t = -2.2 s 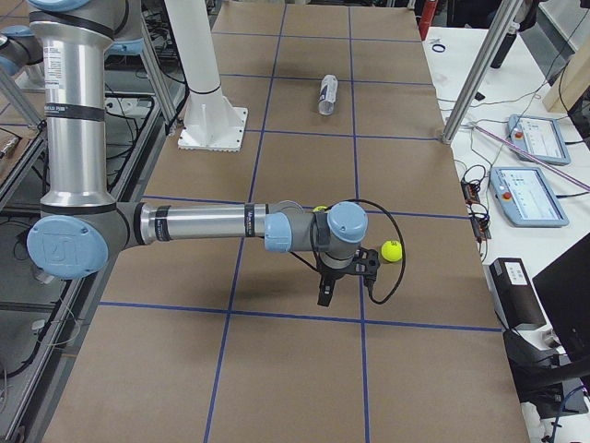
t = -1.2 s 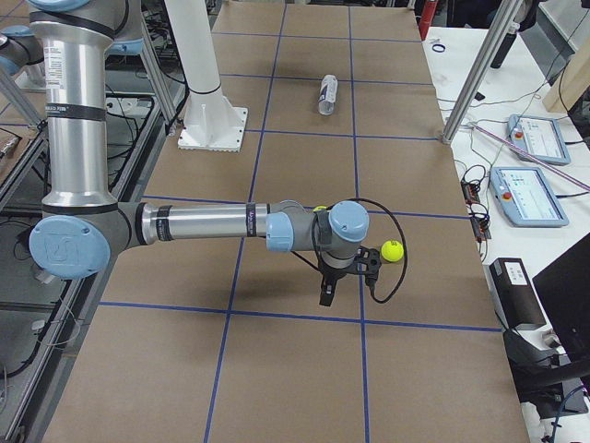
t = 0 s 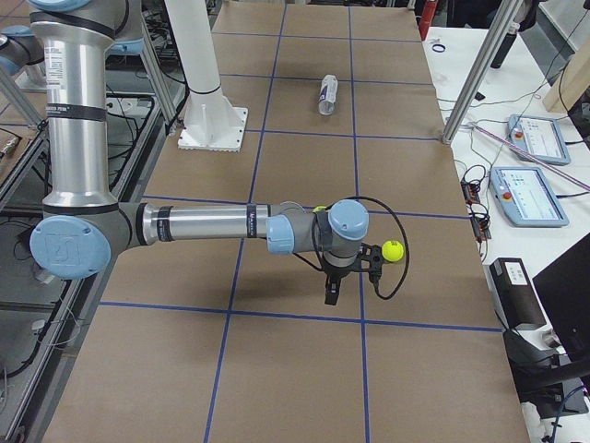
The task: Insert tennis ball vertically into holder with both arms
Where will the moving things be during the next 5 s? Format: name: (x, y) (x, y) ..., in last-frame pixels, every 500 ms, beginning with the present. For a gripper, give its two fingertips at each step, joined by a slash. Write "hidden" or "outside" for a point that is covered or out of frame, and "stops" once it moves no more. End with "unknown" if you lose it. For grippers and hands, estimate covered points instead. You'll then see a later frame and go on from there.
robot's left gripper: (346, 2)/(345, 7) (356, 20)/(349, 23) (356, 46)/(342, 47) (348, 67)/(329, 68) (344, 81)/(324, 82) (339, 94)/(319, 96) (334, 99)/(314, 99) (335, 103)/(316, 103) (336, 106)/(317, 106) stops

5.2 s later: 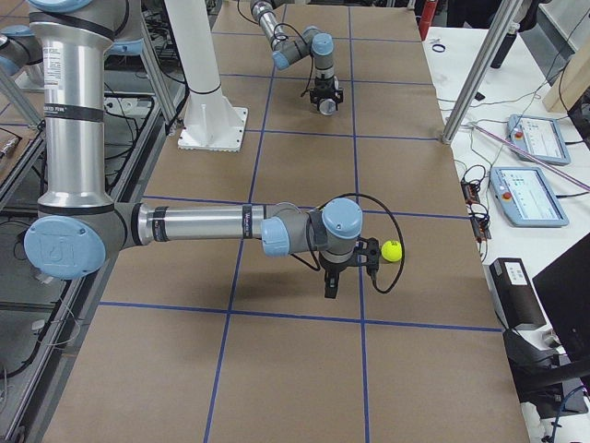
clear tennis ball can: (327, 97) (332, 95) (337, 93) (342, 90) (339, 97) (336, 102) stops
robot's left gripper: (336, 110)/(318, 110) (336, 111)/(320, 111) (344, 102)/(328, 105) (355, 87)/(338, 95) (354, 85)/(339, 93) (350, 81)/(334, 89) stops
robot's right gripper: (331, 261)/(330, 291) (331, 260)/(330, 290) (332, 254)/(331, 284) (334, 251)/(334, 281) (334, 237)/(340, 266) (329, 218)/(333, 245) (321, 204)/(326, 227) (316, 201)/(320, 223) (320, 201)/(324, 221) (322, 205)/(327, 225) (320, 206)/(325, 226)

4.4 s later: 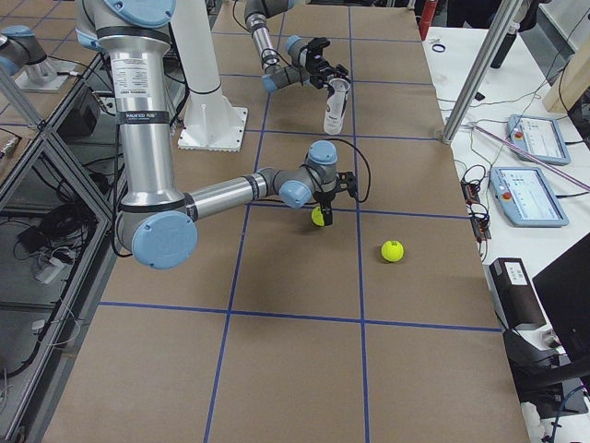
clear tennis ball can: (336, 106) (336, 106) (334, 107) (332, 109) (330, 110) (328, 112) stops
yellow tennis ball: (321, 216) (321, 216) (323, 205) (326, 193) (329, 177) (333, 143) (338, 109) (338, 90) (336, 79) (333, 82) (330, 84)
robot's left gripper: (349, 85)/(334, 92) (349, 85)/(334, 92) (349, 85)/(334, 92) (347, 85)/(332, 92) (343, 90)/(328, 96) (341, 92)/(327, 98) stops
robot's right gripper: (323, 204)/(327, 224) (321, 206)/(325, 226) (320, 209)/(323, 225) (319, 203)/(322, 217) (329, 170)/(332, 185) (336, 131)/(337, 146) (339, 102)/(338, 118) (339, 78)/(337, 93) (337, 73)/(335, 88) (334, 76)/(331, 90) (331, 80)/(328, 93)

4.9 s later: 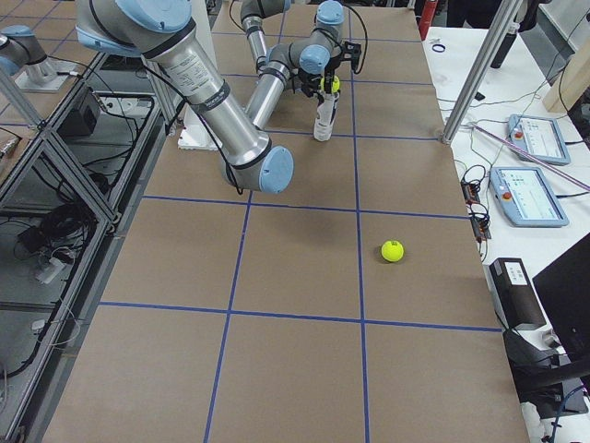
yellow tennis ball: (330, 84) (330, 86) (330, 89) (327, 107) (325, 125) (324, 132) stops
robot's right gripper: (331, 79)/(329, 93) (331, 81)/(328, 95) (331, 82)/(328, 96) (331, 79)/(328, 98) (333, 83)/(329, 102) (356, 120)/(354, 139) (389, 174)/(391, 194) (398, 217)/(401, 238) (396, 235)/(399, 256) (388, 241)/(391, 260) (390, 243)/(393, 258)

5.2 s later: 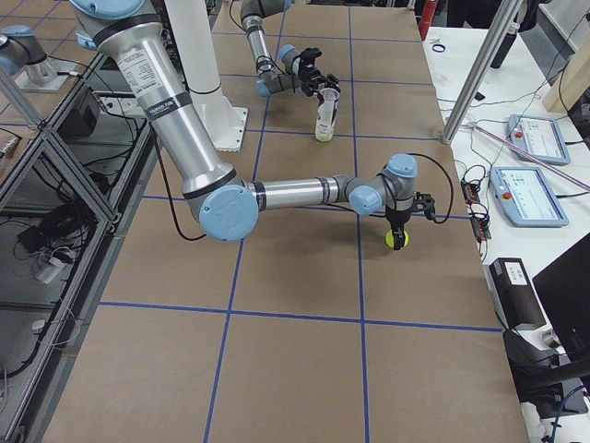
yellow tennis ball: (397, 239) (387, 174) (361, 125) (344, 97) (335, 86) (331, 95) (328, 106) (326, 113) (326, 115) (325, 116) hidden
robot's left gripper: (339, 93)/(323, 99) (339, 93)/(323, 100) (339, 93)/(323, 100) (339, 93)/(323, 100) (339, 93)/(323, 100) (339, 93)/(323, 100) (339, 93)/(323, 100) (339, 94)/(323, 100) (339, 93)/(323, 100) (337, 83)/(319, 90) (336, 54)/(321, 61)
robot's right gripper: (394, 231)/(397, 246) (387, 170)/(386, 185) (358, 114)/(353, 129) (343, 87)/(337, 101) (337, 80)/(331, 94) (331, 83)/(326, 97) (329, 83)/(323, 97) (330, 79)/(322, 97) (331, 81)/(323, 100) (335, 95)/(328, 115) (338, 119)/(334, 139)

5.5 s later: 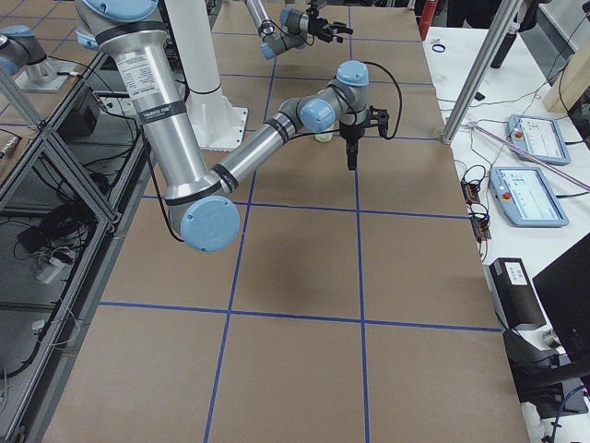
robot's left gripper: (352, 32)/(343, 40) (370, 19)/(366, 30) (379, 16)/(378, 27) (374, 18)/(376, 29) (363, 14)/(365, 24) (354, 4)/(355, 12) (340, 3)/(342, 9) outside/(341, 0) stops
robot's right gripper: (352, 150)/(353, 170) (368, 174)/(372, 195) (375, 187)/(379, 209) (380, 202)/(385, 227) (376, 225)/(381, 251) (369, 243)/(374, 271) (363, 252)/(367, 280) (361, 254)/(364, 282) (359, 256)/(362, 284) (356, 254)/(358, 282) (352, 254)/(354, 282)

